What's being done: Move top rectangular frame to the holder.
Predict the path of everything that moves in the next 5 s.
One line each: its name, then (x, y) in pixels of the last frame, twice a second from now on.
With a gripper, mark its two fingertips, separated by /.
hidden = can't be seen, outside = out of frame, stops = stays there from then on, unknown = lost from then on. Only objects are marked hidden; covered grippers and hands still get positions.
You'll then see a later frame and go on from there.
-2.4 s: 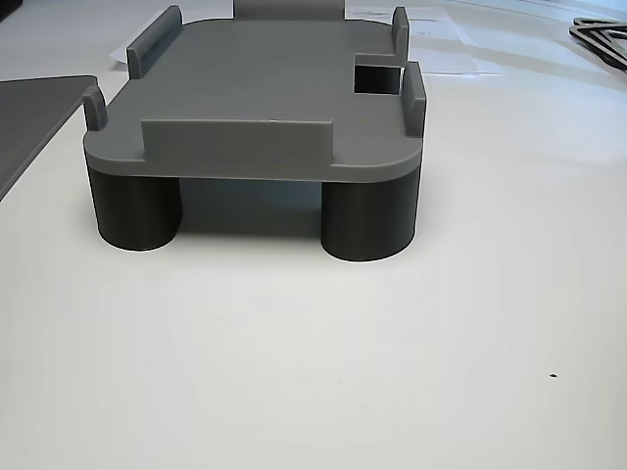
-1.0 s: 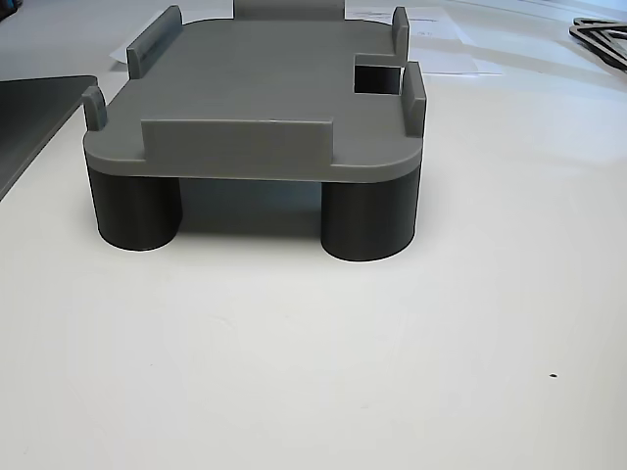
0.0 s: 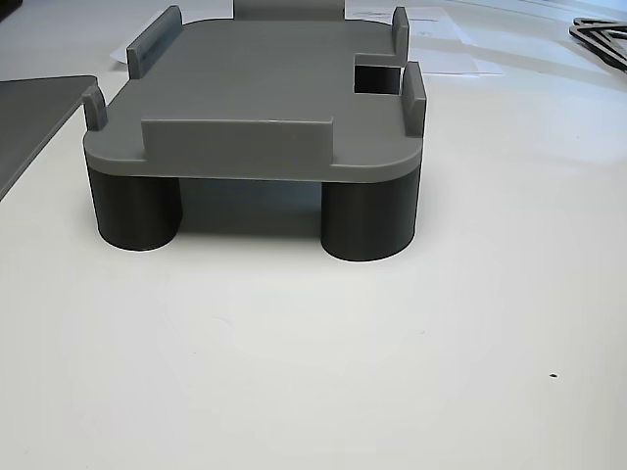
black robot gripper: outside outside outside outside outside outside outside outside outside (142, 34)/(165, 26) (137, 46)/(160, 38)

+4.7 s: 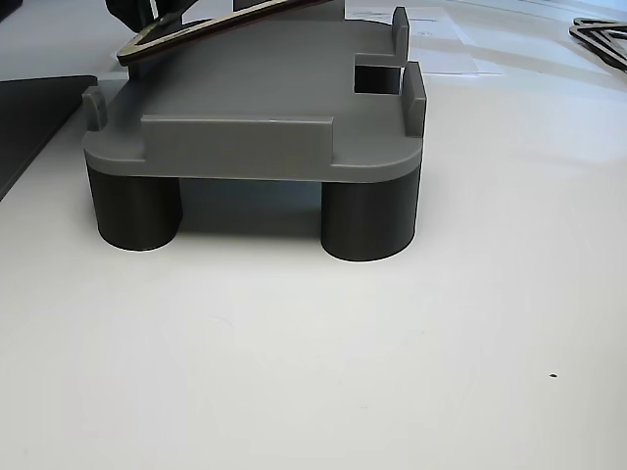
rectangular wooden frame: (272, 0) (270, 7) (268, 13) (267, 18) (265, 26) (263, 37) (263, 49) (264, 62) (265, 71) stops
black robot gripper: (142, 34)/(165, 26) (133, 54)/(157, 45) (127, 67)/(152, 58) (127, 69)/(152, 61) (124, 75)/(150, 67) (120, 81)/(147, 74) outside outside outside outside outside

